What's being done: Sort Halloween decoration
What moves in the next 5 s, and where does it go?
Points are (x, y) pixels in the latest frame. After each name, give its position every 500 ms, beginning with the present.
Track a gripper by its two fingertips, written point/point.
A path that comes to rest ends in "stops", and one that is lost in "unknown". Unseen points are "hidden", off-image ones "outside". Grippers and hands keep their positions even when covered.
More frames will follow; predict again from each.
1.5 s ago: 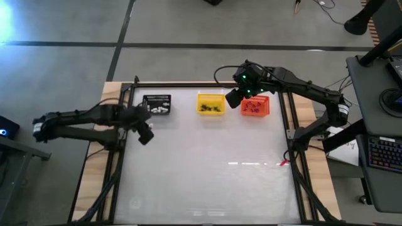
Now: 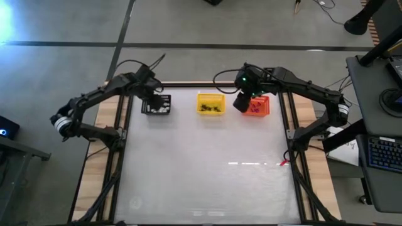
robot's left gripper: (156, 99)/(160, 102) (150, 85)/(154, 88) (138, 80)/(141, 83) (130, 87)/(132, 91) (126, 89)/(128, 92) (123, 89)/(125, 93) (130, 96)/(132, 99) (139, 97)/(140, 101) (146, 96)/(147, 100) (138, 93)/(142, 94) (144, 97)/(147, 98)
robot's right gripper: (237, 96)/(241, 91) (244, 103)/(247, 98) (254, 109)/(256, 104) (258, 124)/(257, 118) (260, 129)/(258, 123) (256, 132)/(254, 127) (254, 133)/(253, 128) stops

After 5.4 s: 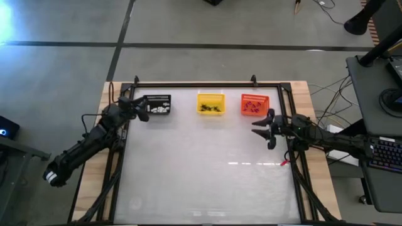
robot's right gripper: (250, 132)/(250, 126) (252, 121)/(253, 116) stops

